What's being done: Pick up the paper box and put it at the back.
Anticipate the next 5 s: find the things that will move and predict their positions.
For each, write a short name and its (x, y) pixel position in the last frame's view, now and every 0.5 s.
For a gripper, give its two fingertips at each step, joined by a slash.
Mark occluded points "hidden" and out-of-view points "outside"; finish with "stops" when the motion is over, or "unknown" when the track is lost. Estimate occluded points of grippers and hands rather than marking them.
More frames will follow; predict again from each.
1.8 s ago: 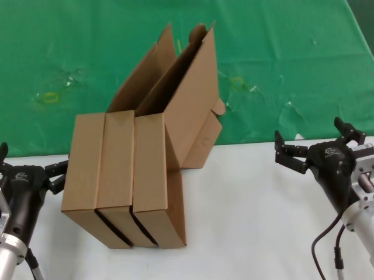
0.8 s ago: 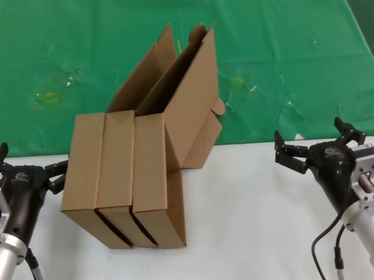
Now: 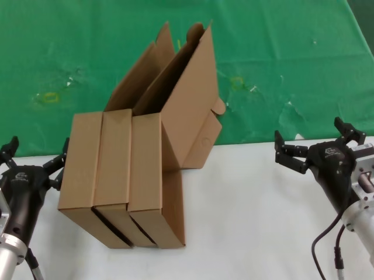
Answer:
brown cardboard box with open lid: (175, 140) (175, 140) (175, 140) (175, 140) (175, 140) (175, 140) (175, 140) (174, 141) (174, 142) (173, 144) (186, 132)
robot's left gripper: (11, 143)/(63, 142) (23, 139)/(54, 138) (35, 137)/(44, 137) stops
robot's right gripper: (277, 134)/(334, 121) (240, 148)/(293, 119) (212, 230)/(236, 169) (188, 279)/(195, 207) outside/(171, 210) (167, 268)/(170, 198) (170, 272)/(173, 202) (166, 261)/(169, 206) (163, 251)/(165, 217) (162, 241)/(163, 230) (165, 238)/(166, 233)

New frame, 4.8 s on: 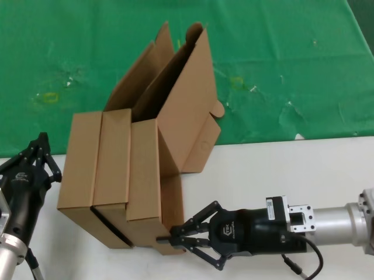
brown cardboard box with open lid: (172, 145) (206, 113) (265, 74) (295, 54) (297, 50) (302, 45) (309, 43) (304, 58) (303, 63) stops
robot's left gripper: (37, 137)/(42, 137) (37, 137)/(42, 137) (37, 137)/(42, 137) (37, 137)/(42, 137) (37, 137)/(42, 137) (37, 137)/(42, 137) (37, 137)/(42, 137) (37, 137)/(42, 137) (37, 137)/(42, 137) (36, 137)/(42, 137) (29, 138)/(49, 137)
robot's right gripper: (162, 241)/(163, 233) (190, 218)/(190, 213) (264, 145)/(265, 141) (315, 120)/(315, 117) (311, 105)/(310, 102) (306, 102)/(306, 99) (315, 99)/(315, 96) (316, 99)/(315, 94) (317, 105)/(315, 88) (319, 112)/(315, 79) (322, 117)/(316, 71)

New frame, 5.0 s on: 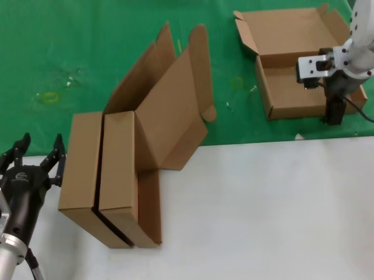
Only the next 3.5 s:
robot's left gripper: (29, 138)/(49, 137) (17, 141)/(59, 140) (5, 145)/(67, 144) (2, 147)/(69, 145) stops
robot's right gripper: (322, 117)/(316, 71) (315, 121)/(310, 72) (255, 138)/(258, 90) (214, 147)/(231, 101) (206, 144)/(239, 105) (232, 138)/(279, 111) (276, 135)/(333, 122) (278, 135)/(335, 123)

